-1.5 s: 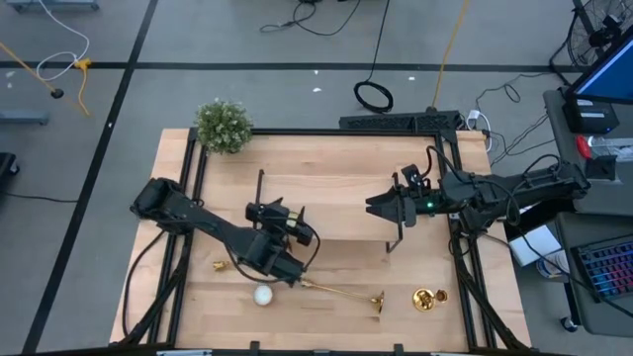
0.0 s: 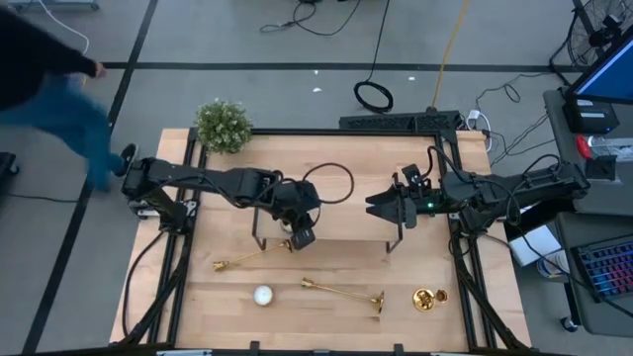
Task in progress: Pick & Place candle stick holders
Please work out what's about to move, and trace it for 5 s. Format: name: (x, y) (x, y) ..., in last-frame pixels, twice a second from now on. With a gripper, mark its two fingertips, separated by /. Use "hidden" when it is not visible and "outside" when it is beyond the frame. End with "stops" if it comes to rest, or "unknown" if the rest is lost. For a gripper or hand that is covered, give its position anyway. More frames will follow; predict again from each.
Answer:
yellow candle in glass jar: (290, 222) (286, 222) (282, 222) (281, 222) (281, 221) (280, 222) stops
robot's left gripper: (313, 224)/(313, 224) (303, 222)/(303, 222) (300, 222)/(300, 222) (298, 214)/(298, 214) (298, 210)/(298, 210) (292, 213)/(292, 213) (290, 215)/(290, 215) (293, 213)/(293, 213) (312, 205)/(312, 206) (307, 204)/(307, 204) (292, 240)/(292, 240)

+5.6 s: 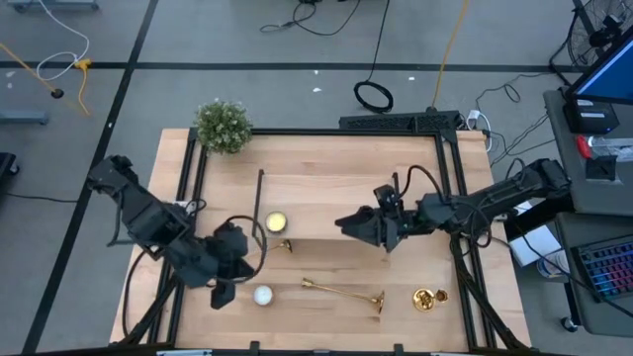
robot's left gripper: (255, 273)/(255, 274) (235, 273)/(235, 273) (238, 286)/(238, 286) (240, 282)/(240, 282) (240, 281)/(240, 282) (241, 280)/(241, 280) (240, 282)/(240, 282) (234, 282)/(235, 282) (226, 272)/(227, 273) (227, 278)/(229, 279) (229, 281)/(231, 282)
robot's right gripper: (341, 230)/(335, 224) (342, 228)/(335, 222) (342, 228)/(335, 221) (339, 236)/(335, 223) (346, 259)/(344, 247) (356, 277)/(355, 266) (364, 282)/(368, 271) (358, 295)/(362, 284) (350, 301)/(352, 290) (340, 292)/(341, 282) (335, 287)/(331, 278)

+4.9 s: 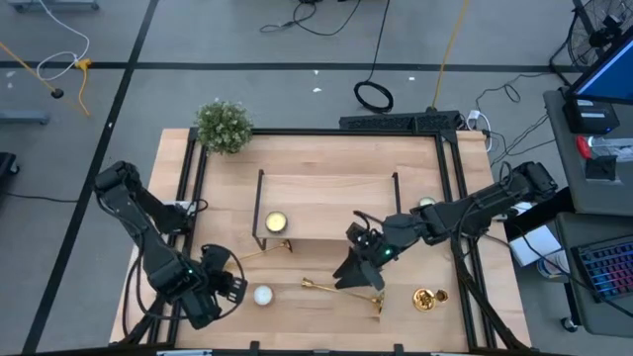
robot's left gripper: (232, 279)/(234, 280) (220, 289)/(222, 290) (226, 287)/(228, 288) (228, 271)/(229, 273) (236, 258)/(237, 260) (236, 247)/(242, 259) (241, 251)/(247, 267) (234, 249)/(240, 264) (233, 249)/(239, 263) (235, 254)/(237, 260) (235, 255)/(236, 259)
robot's right gripper: (335, 287)/(334, 279) (331, 280)/(326, 272) (324, 266)/(321, 258) (322, 261)/(320, 252) stops

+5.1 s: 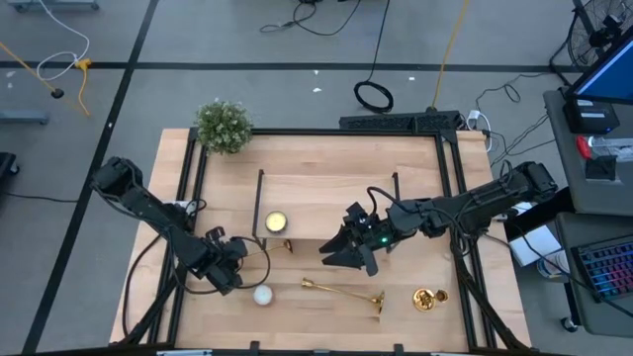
tall gold candlestick holder: (253, 255) (253, 256) (251, 259) (252, 266) (257, 278) (263, 291) (271, 297) (280, 303) (283, 287) (281, 255) (272, 216)
robot's left gripper: (234, 254)/(236, 259) (233, 258)/(237, 267) (232, 265)/(232, 266) (231, 271)/(231, 272) (238, 280)/(239, 281) (246, 301)/(246, 302) (254, 309)/(254, 310) (258, 316)/(257, 317) (273, 320)/(272, 321) (288, 291)/(287, 292) (292, 255)/(291, 254)
robot's right gripper: (322, 261)/(319, 252) (322, 261)/(319, 252) (322, 261)/(319, 252) (322, 261)/(319, 252) (322, 262)/(319, 252) (323, 262)/(320, 252) (334, 281)/(329, 274) (323, 273)/(317, 263) (312, 243)/(308, 234) (311, 238)/(307, 228) (312, 245)/(310, 228)

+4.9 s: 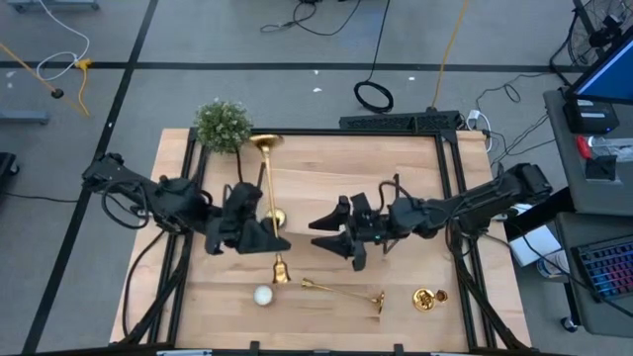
tall gold candlestick holder: (273, 209) (270, 246) (277, 267) (323, 288) (320, 298) (329, 290) (334, 279) (335, 278) (335, 280) (334, 278) (325, 287)
robot's left gripper: (291, 248)/(290, 248) (274, 279)/(274, 278) (283, 286)/(283, 285) (330, 300)/(330, 298) (321, 323)/(321, 321) (335, 311)/(336, 310) (341, 300)/(341, 299) (340, 300)/(341, 299) (339, 305)/(340, 303) (341, 304)/(342, 299) (322, 330)/(325, 324)
robot's right gripper: (311, 241)/(309, 226) (318, 266)/(315, 245) (323, 273)/(323, 251) (324, 271)/(324, 251) (339, 272)/(340, 251) (348, 291)/(347, 269) (341, 284)/(339, 263) (331, 275)/(330, 261) (332, 266)/(332, 264) (334, 267)/(334, 266) (336, 276)/(335, 274)

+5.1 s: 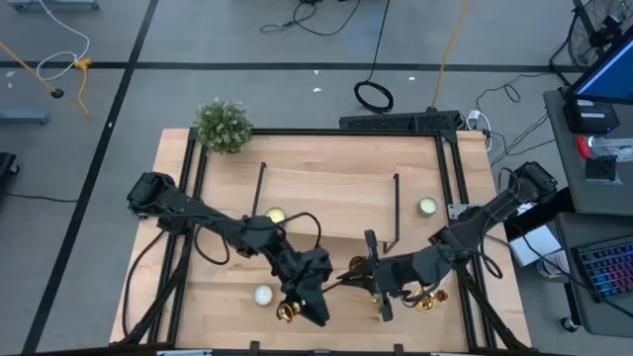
tall gold candlestick holder: (322, 290) (322, 281) (322, 280) (323, 280) (328, 264) (333, 248) (338, 231) (338, 179) (315, 189) stops
robot's left gripper: (319, 333)/(323, 328) (327, 321)/(330, 315) (326, 309)/(329, 303) (322, 295)/(326, 290) (291, 280)/(295, 275) (270, 226)/(270, 222) (279, 180)/(281, 182) (293, 173)/(293, 176) (272, 168)/(271, 171) (291, 189)/(290, 195) (306, 190)/(303, 205)
robot's right gripper: (336, 276)/(336, 275) (335, 273)/(335, 272) (336, 275)/(335, 274) (336, 275)/(336, 274) (338, 274)/(338, 273) (343, 269)/(343, 268) (346, 240)/(346, 239) (335, 198)/(335, 197) (316, 207)/(316, 206) stops

